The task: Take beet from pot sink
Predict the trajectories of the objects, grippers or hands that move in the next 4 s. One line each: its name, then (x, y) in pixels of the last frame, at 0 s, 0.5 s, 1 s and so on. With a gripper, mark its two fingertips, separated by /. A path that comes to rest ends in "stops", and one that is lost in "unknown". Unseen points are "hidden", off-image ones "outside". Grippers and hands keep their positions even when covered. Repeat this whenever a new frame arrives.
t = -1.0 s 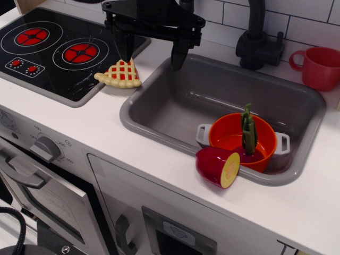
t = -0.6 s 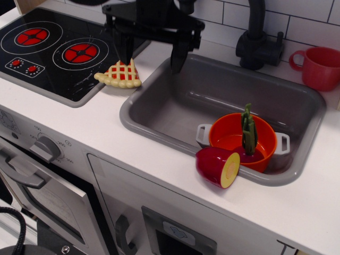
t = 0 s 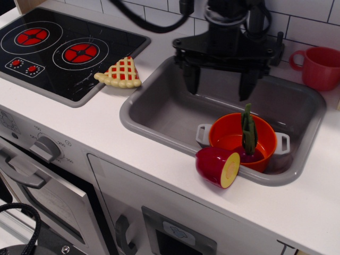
purple beet with green leaves: (248, 145) (248, 145) (248, 145) (248, 137) (243, 97) (219, 70) (201, 83) (199, 97) (202, 103)
black robot gripper: (193, 94)/(243, 100) (218, 119)/(267, 126) (234, 137)/(259, 141) (243, 131)/(254, 132) (238, 86)/(249, 85) (213, 59)/(224, 57) (196, 75)/(206, 73) (192, 88)/(207, 88) (178, 81)/(219, 82)

